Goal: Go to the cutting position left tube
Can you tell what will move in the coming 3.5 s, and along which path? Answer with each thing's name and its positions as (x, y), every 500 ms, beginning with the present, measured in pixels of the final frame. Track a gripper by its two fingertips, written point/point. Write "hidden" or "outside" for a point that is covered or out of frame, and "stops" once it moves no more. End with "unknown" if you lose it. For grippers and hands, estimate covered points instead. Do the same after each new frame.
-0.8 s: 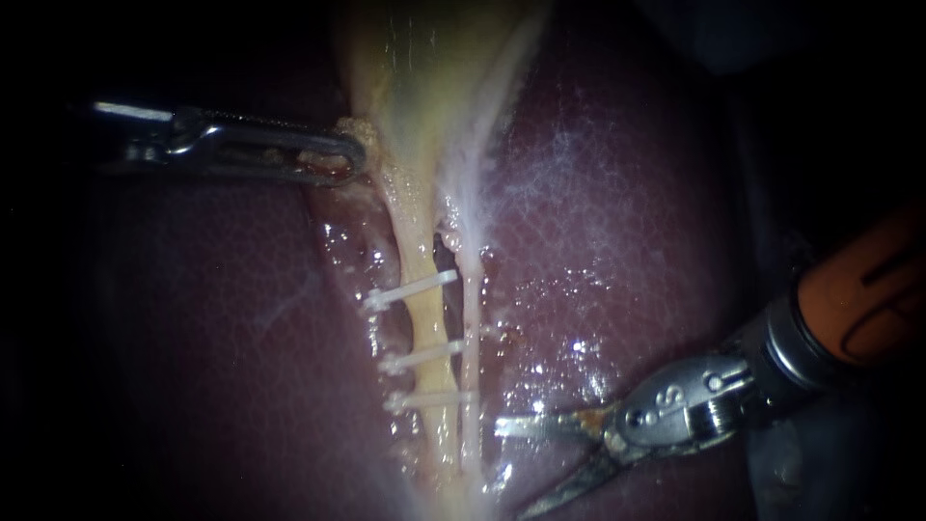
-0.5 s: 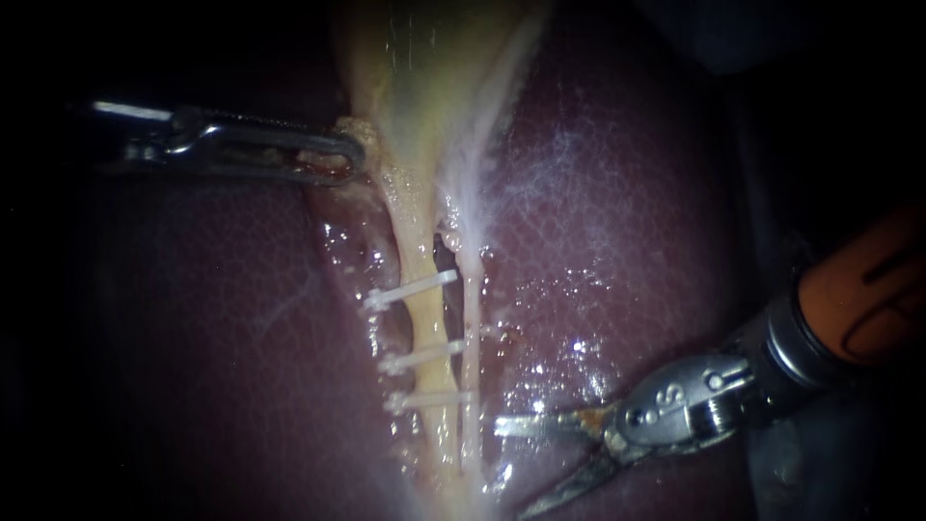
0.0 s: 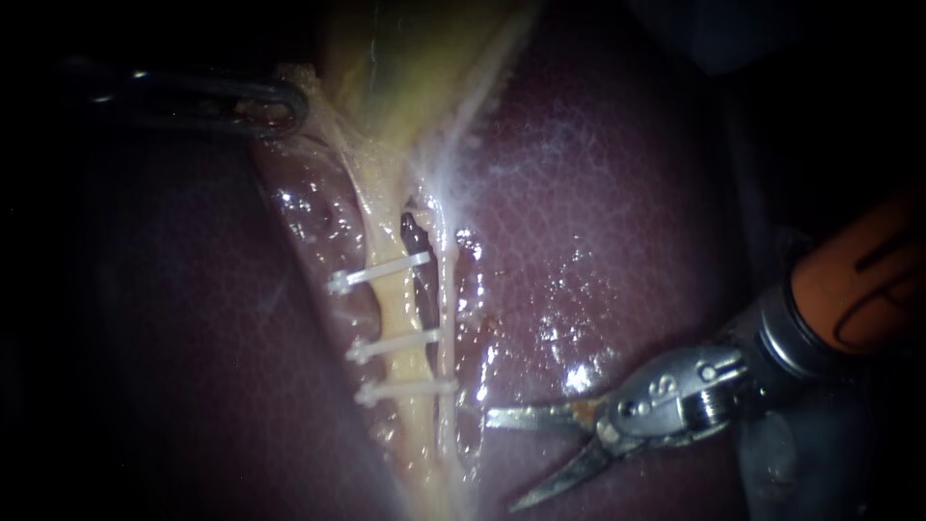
yellow tube with white clips: (404, 327) (407, 331) (408, 332) (407, 333) (406, 334) (405, 334) (388, 334) (373, 336)
left gripper: (307, 100)/(301, 114) (311, 109)/(305, 123) (312, 112)/(306, 126) (313, 114)/(307, 128) stops
right gripper: (485, 417)/(509, 508) (473, 333)/(489, 426) (457, 304)/(467, 375) (436, 294)/(441, 352) (413, 298)/(411, 348) (389, 301)/(380, 344) (317, 320)/(337, 360) (284, 314)/(315, 369)

